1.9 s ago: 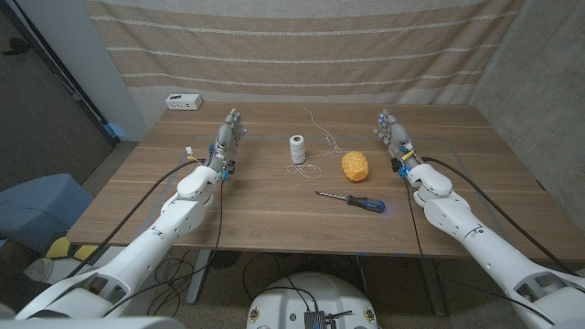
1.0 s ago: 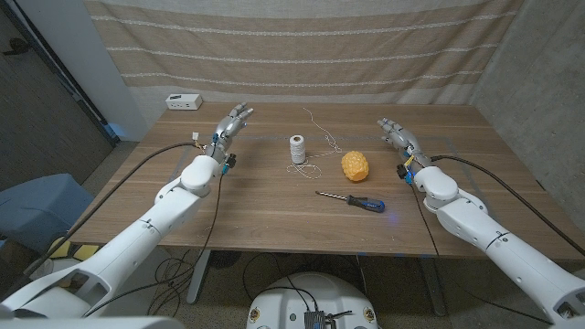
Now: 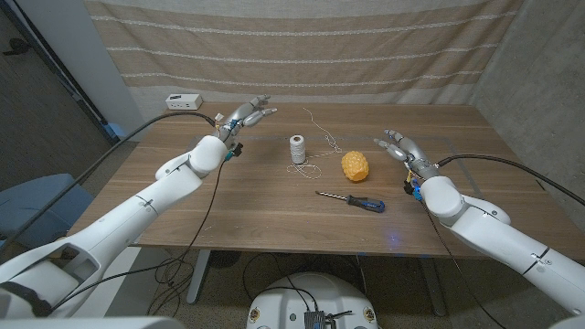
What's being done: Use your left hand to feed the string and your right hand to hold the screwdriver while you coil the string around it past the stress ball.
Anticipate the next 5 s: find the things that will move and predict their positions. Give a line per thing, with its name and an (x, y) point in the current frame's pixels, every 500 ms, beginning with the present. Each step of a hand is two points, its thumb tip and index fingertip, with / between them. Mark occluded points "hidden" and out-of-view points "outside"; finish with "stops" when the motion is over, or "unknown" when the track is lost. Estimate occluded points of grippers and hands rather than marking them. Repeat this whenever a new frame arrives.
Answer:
black and blue screwdriver: (354, 201) (354, 201) (354, 201) (354, 201) (354, 201) (353, 201) (352, 202) (351, 202) (352, 198) (360, 177) (376, 146)
left robot hand: (277, 110)/(271, 96) (285, 114)/(280, 98) (291, 120)/(288, 100) (297, 124)/(296, 105) (303, 129)/(302, 109) (305, 131)/(304, 111) stops
right robot hand: (374, 140)/(385, 132) (376, 154)/(386, 141) (372, 164)/(386, 150) (369, 173)/(383, 158) (367, 182)/(378, 166) (365, 191)/(373, 175) (363, 199)/(367, 184) (361, 208)/(362, 193) (362, 207)/(361, 193) (367, 190)/(370, 175) (381, 162)/(386, 147)

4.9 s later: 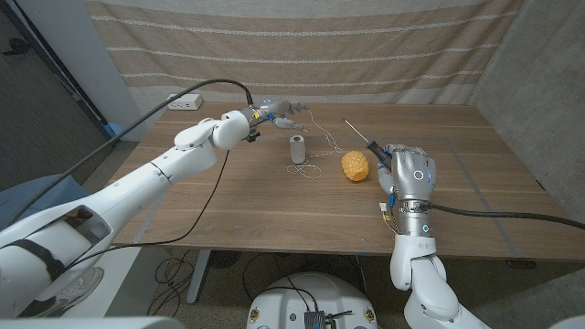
white spool of string: (297, 150) (297, 150) (297, 150) (297, 149) (295, 144) (294, 140) (289, 128) (281, 110) (276, 96) (274, 90) (272, 90)
black and blue screwdriver: (374, 148) (385, 136) (393, 126) (394, 125) (392, 126) (391, 126) (385, 126) (373, 128) (358, 129) (343, 129) (337, 127)
left robot hand: (308, 130)/(306, 108) (307, 135)/(309, 114) (305, 141)/(310, 120) (302, 145)/(307, 126) (299, 143)/(304, 127) (296, 141)/(300, 128) (287, 133)/(293, 121) (279, 116)/(284, 101) (273, 103)/(274, 87) (269, 96)/(270, 80) (269, 94)/(267, 79)
right robot hand: (379, 164)/(384, 149) (389, 154)/(396, 139) (397, 146)/(406, 130) (397, 145)/(407, 129) (396, 145)/(405, 130) (395, 146)/(404, 130) (388, 146)/(399, 130) (378, 146)/(386, 130) (363, 148)/(371, 131) (349, 147)/(357, 130) (343, 145)/(349, 128)

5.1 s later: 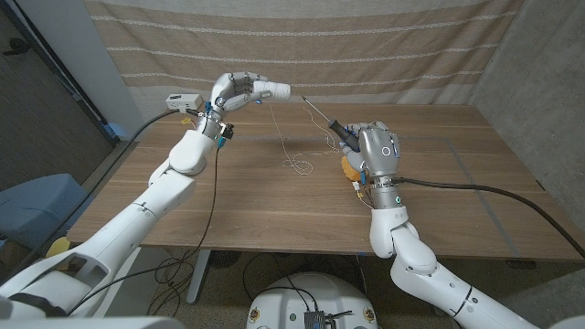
white spool of string: (271, 90) (262, 88) (261, 88) (272, 87) (273, 86) (274, 86) (265, 88) (263, 88) (267, 97) (275, 118) (286, 134)
black and blue screwdriver: (336, 127) (336, 128) (323, 128) (301, 125) (296, 124) (294, 123) (319, 115) (324, 109) (332, 100) (335, 95) (335, 96)
left robot hand: (269, 94)/(267, 79) (261, 91)/(257, 75) (259, 90)/(257, 74) (269, 89)/(270, 74) (270, 88)/(271, 73) (271, 87)/(271, 72) (262, 88)/(261, 74) (260, 89)/(259, 74) (264, 97)/(263, 83) (270, 118)/(274, 104) (280, 134)/(287, 120)
right robot hand: (343, 144)/(348, 128) (343, 144)/(347, 128) (329, 143)/(333, 127) (308, 140)/(312, 122) (305, 139)/(308, 122) (304, 137)/(307, 120) (324, 130)/(329, 114) (328, 126)/(334, 109) (333, 117)/(342, 102) (337, 111)/(345, 96) (338, 111)/(346, 96)

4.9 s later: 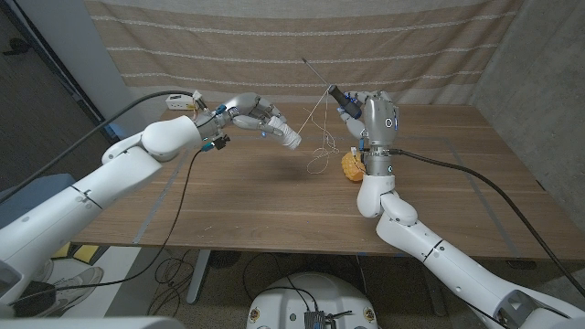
white spool of string: (284, 133) (292, 138) (291, 115) (287, 94) (274, 81) (263, 74) (262, 89) (261, 104) (275, 117) (287, 120) (291, 107)
black and blue screwdriver: (336, 94) (332, 102) (321, 115) (310, 125) (303, 125) (301, 123) (315, 110) (329, 97) (331, 95) (331, 101) (326, 111)
left robot hand: (279, 133)/(285, 119) (287, 138)/(294, 124) (286, 115)/(292, 100) (283, 95)/(287, 78) (271, 83)/(272, 67) (261, 77)/(260, 61) (260, 91)/(260, 77) (259, 106)/(260, 92) (271, 117)/(274, 104) (282, 119)/(287, 105) (286, 107)/(291, 92)
right robot hand: (339, 110)/(346, 94) (335, 116)/(342, 102) (328, 128)/(331, 113) (320, 137)/(321, 121) (314, 138)/(315, 121) (311, 136)/(313, 119) (323, 125)/(327, 108) (335, 113)/(341, 98) (336, 110)/(342, 96) (336, 115)/(341, 101) (333, 124)/(337, 110)

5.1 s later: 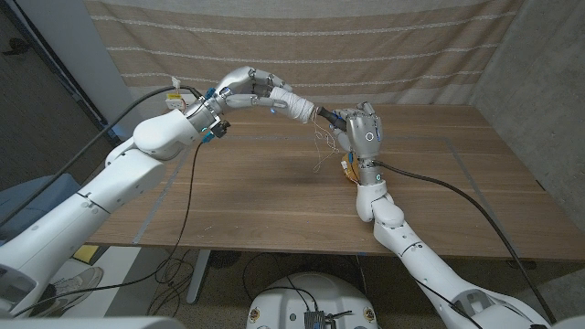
white spool of string: (292, 104) (284, 82) (269, 72) (254, 61) (264, 81) (273, 100) (283, 113) (294, 121) (302, 122) (291, 99) (279, 82)
black and blue screwdriver: (324, 113) (317, 126) (313, 127) (308, 127) (314, 116) (320, 104) (323, 102) (323, 107) (324, 114) (322, 123) (319, 127)
left robot hand: (286, 104)/(292, 89) (280, 85)/(282, 67) (266, 74)/(265, 57) (252, 63)/(249, 47) (261, 82)/(260, 66) (271, 101)/(271, 86) (280, 113)/(283, 99) (290, 121)/(295, 107) (296, 122)/(303, 107) (286, 100)/(289, 84) (276, 84)/(276, 67)
right robot hand: (332, 126)/(335, 112) (325, 138)/(327, 123) (321, 138)/(323, 123) (317, 139)/(319, 123) (321, 130)/(325, 114) (325, 121)/(331, 104) (328, 119)/(334, 103) (330, 123)/(335, 107) (332, 129)/(335, 113) (330, 137)/(333, 121) (327, 141)/(330, 125)

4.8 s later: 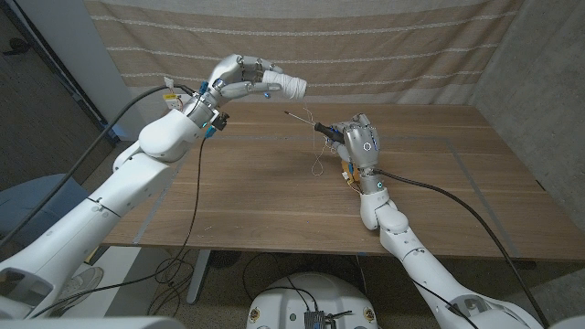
white spool of string: (284, 85) (271, 76) (262, 74) (260, 82) (260, 102) (261, 121) (261, 138) (260, 148) stops
black and blue screwdriver: (321, 128) (316, 126) (313, 124) (313, 122) (314, 128) (316, 139) (316, 149) (314, 159) (312, 168) (312, 164) (314, 158)
left robot hand: (281, 87)/(282, 70) (269, 79)/(268, 62) (260, 76)/(259, 59) (257, 85)/(258, 69) (256, 103)/(258, 89) (257, 122)/(261, 108) (257, 138)/(261, 125) (256, 147)/(261, 133) (255, 152)/(260, 139) (259, 149)/(261, 133) (267, 142)/(264, 121)
right robot hand: (329, 142)/(332, 126) (325, 139)/(327, 123) (323, 136)/(324, 120) (324, 134)/(325, 118) (327, 140)/(326, 122) (327, 148)/(327, 132) (328, 157)/(326, 141) (327, 167)/(323, 151) (325, 174)/(321, 158) (324, 170)/(319, 150) (322, 170)/(317, 141)

